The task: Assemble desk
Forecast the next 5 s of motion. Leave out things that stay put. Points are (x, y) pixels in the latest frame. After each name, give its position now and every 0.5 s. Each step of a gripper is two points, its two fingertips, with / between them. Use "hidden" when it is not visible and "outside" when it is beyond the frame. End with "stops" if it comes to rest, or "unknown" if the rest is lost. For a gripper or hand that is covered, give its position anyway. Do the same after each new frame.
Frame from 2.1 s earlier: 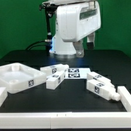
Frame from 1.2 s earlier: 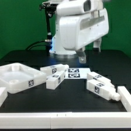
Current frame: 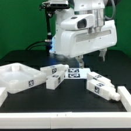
white desk leg: (100, 80) (100, 80) (100, 80) (102, 79) (106, 77) (111, 74) (108, 75) (106, 75) stops
gripper: (85, 67)/(100, 62) (89, 73)/(103, 69) (89, 83)/(102, 78) (91, 82)/(99, 79) (101, 76)/(106, 75) (105, 74)/(110, 73) (100, 75)/(107, 74) (96, 74)/(111, 72) (94, 70)/(110, 67) (93, 76)/(109, 70) (91, 80)/(106, 74)

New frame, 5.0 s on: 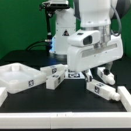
white desk leg: (103, 90) (101, 91) (97, 84) (94, 76) (92, 74) (84, 75) (84, 77) stops
gripper: (91, 80)/(106, 74) (87, 91)/(102, 85) (87, 92)/(98, 87) (86, 80)/(93, 78) (85, 73)/(92, 72) (79, 74)/(87, 73) (77, 75)/(89, 75) (70, 65)/(87, 64) (68, 65)/(86, 63) (50, 64)/(66, 60) (44, 64)/(59, 60)

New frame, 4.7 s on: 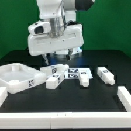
white desk top: (17, 77) (17, 77) (17, 77) (17, 77) (17, 77) (15, 78) (16, 71) (25, 68) (37, 70) (47, 74) (59, 77)
gripper: (50, 64)/(66, 60) (33, 64)/(48, 60) (29, 64)/(43, 61) (22, 73)/(35, 69) (24, 73)/(34, 69) (26, 72)/(27, 71) (27, 68)/(28, 67) (29, 55)/(30, 55) (37, 60)/(38, 59) (59, 65)/(59, 64) (57, 65)/(57, 64)

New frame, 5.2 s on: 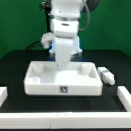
white desk top: (63, 78) (75, 88) (86, 98) (87, 99) (88, 101) (90, 103) stops
gripper: (63, 69)/(63, 69) (72, 77)/(72, 76) (77, 84)/(76, 83) (75, 86)/(75, 86) (80, 89)/(79, 88) (83, 92)/(83, 91) (84, 96)/(82, 87) (85, 81)/(85, 72) (79, 77)/(85, 69) (76, 75)/(88, 69) (81, 74)/(98, 72)

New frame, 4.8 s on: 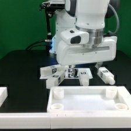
gripper: (75, 75)/(92, 72) (84, 73)/(101, 71) (93, 72)/(110, 70) (102, 77)/(118, 75) (102, 79)/(117, 77) (107, 79)/(114, 77) (112, 76)/(115, 73) (114, 76)/(113, 73) (111, 77)/(108, 74) (115, 75)/(109, 73) (115, 74)/(108, 73)

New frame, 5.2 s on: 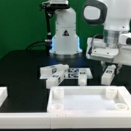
gripper: (116, 73)/(109, 72) (115, 74)/(108, 73) (117, 72)/(102, 68) (121, 70)/(105, 66) (117, 72)/(107, 66) (109, 72)/(112, 66) (105, 71)/(118, 67) (106, 71)/(123, 68) (102, 73)/(121, 74) (100, 74)/(119, 76) (97, 73)/(115, 75)

